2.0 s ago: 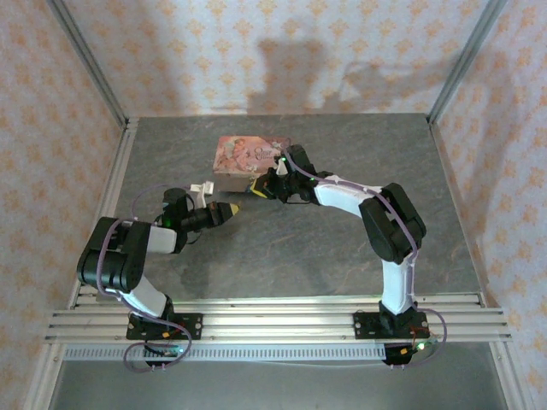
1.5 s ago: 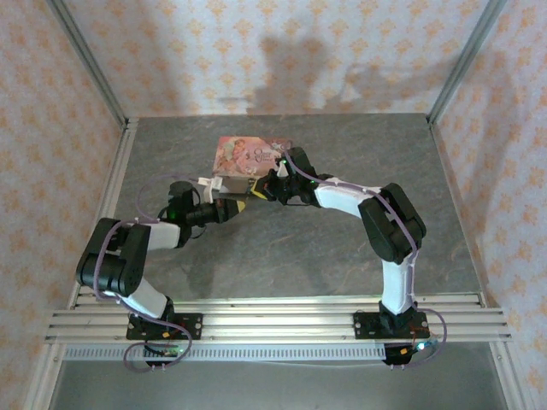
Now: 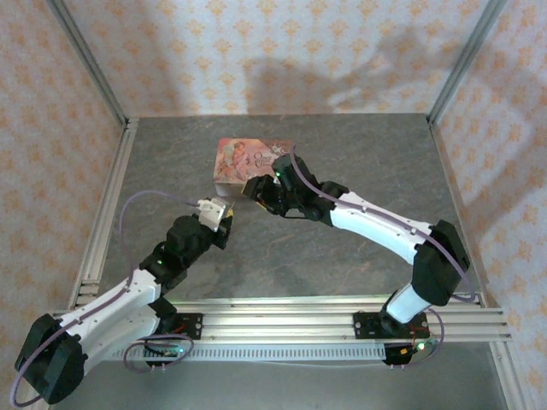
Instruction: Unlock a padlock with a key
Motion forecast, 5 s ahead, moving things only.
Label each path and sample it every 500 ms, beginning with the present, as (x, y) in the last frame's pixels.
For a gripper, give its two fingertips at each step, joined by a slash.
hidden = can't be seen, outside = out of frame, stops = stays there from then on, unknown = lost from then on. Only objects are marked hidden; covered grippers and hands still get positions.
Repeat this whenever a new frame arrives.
silver keys: (233, 204) hidden hidden hidden hidden (253, 198) stops
robot's left gripper: (231, 210)/(231, 210) (235, 206)/(235, 206) (237, 206)/(237, 206) (237, 208)/(238, 208) (231, 201)/(247, 213) (231, 195)/(245, 205) (248, 193)/(252, 199) (247, 184)/(249, 188) stops
robot's right gripper: (241, 195)/(252, 199) (236, 195)/(245, 199) (236, 198)/(238, 199) (236, 199)/(236, 199) (237, 195)/(237, 195) (245, 183)/(245, 183) (242, 180)/(242, 180) (243, 181)/(243, 181) (245, 177)/(245, 177) stops

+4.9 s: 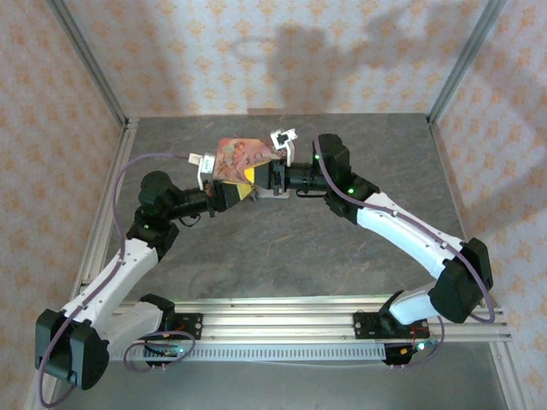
silver keys: (255, 195) (244, 194) (227, 214) (216, 226) (217, 226) (219, 225) (226, 226) (238, 225) (246, 213) (247, 209) (246, 208)
robot's left gripper: (250, 188)/(250, 188) (239, 197)/(239, 197) (217, 217)/(217, 217) (214, 224)/(214, 225) (214, 225)/(214, 225) (216, 226)/(216, 226) (222, 225)/(223, 225) (239, 227)/(239, 227) (245, 216)/(245, 216) (244, 208)/(244, 208) (243, 206)/(243, 206)
robot's right gripper: (245, 176)/(245, 176) (249, 176)/(261, 169) (245, 211)/(264, 208) (241, 202)/(257, 200) (244, 198)/(258, 197) (247, 196)/(253, 196) (250, 199)/(254, 199) (250, 202)/(253, 201) (249, 200)/(252, 200) stops

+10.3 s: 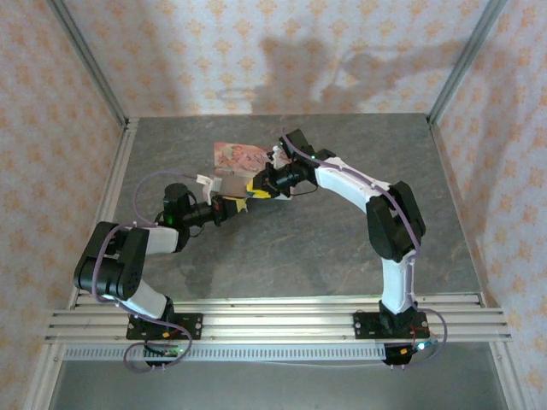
small teal padlock: (251, 194) (251, 194) (250, 194) (250, 193) (250, 193) (251, 194) (254, 197) (256, 200) (256, 207) (255, 210) (253, 213)
silver keys: (247, 204) (247, 204) (247, 203) (246, 202) (247, 202) (249, 203) (252, 205) (255, 207) (254, 214) (254, 217) (252, 221)
robot's left gripper: (244, 201)/(244, 201) (244, 202)/(244, 202) (243, 201)/(243, 201) (243, 199)/(243, 199) (243, 199)/(243, 199) (245, 199)/(245, 199) (249, 201)/(249, 201) (254, 203)/(254, 203) (253, 213)/(253, 213) (252, 216)/(253, 216) (252, 222)/(252, 222)
robot's right gripper: (248, 192)/(250, 193) (248, 193)/(250, 194) (248, 193)/(250, 194) (248, 191)/(250, 192) (247, 190)/(249, 191) (249, 192)/(251, 193) (251, 195)/(253, 196) (254, 197)/(256, 198) (252, 207)/(254, 207) (248, 208)/(253, 209) (245, 209)/(252, 211)

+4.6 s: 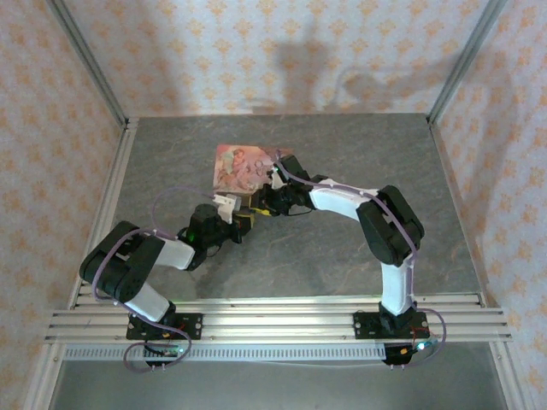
robot's left gripper: (253, 218)/(253, 218) (251, 223)/(251, 223) (250, 224)/(250, 224) (253, 225)/(253, 225) (251, 225)/(251, 225) (251, 225)/(251, 226) (252, 226)/(252, 226) (250, 225)/(250, 225) (247, 225)/(247, 225) (242, 226)/(242, 226) (238, 225)/(238, 225)
robot's right gripper: (248, 209)/(253, 210) (246, 210)/(254, 213) (248, 214)/(260, 217) (245, 210)/(257, 214) (244, 211)/(255, 215) (243, 214)/(255, 216) (245, 215)/(252, 216) (247, 215)/(251, 216) (249, 216)/(249, 216) (251, 217)/(251, 217) (243, 227)/(260, 226)

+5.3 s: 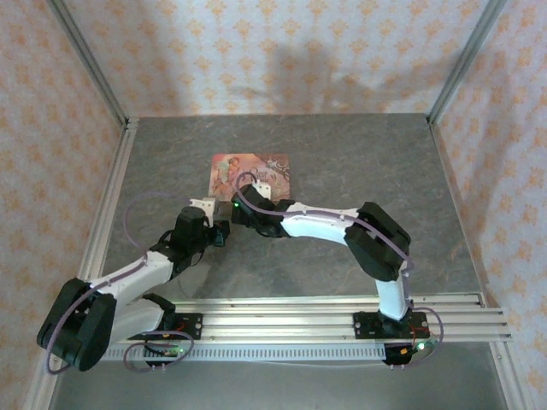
pink illustrated box: (250, 184) (250, 184) (250, 184) (250, 184) (251, 186) (252, 186) (252, 181) (250, 178) (249, 177) (245, 173) (244, 174)
robot's left gripper: (224, 222)/(228, 222) (217, 224)/(222, 224) (216, 224)/(221, 225) (215, 225)/(222, 225) (216, 227)/(228, 228) (232, 221)/(241, 222) (237, 218)/(244, 219) (236, 219)/(241, 219) (239, 214)/(242, 214) (240, 213)/(240, 213) (241, 217)/(241, 217)
robot's right gripper: (234, 217)/(251, 215) (237, 218)/(254, 216) (240, 218)/(252, 216) (243, 217)/(248, 216) (243, 220)/(248, 219) (244, 220)/(249, 220) (239, 214)/(244, 214) (235, 211)/(240, 212) stops

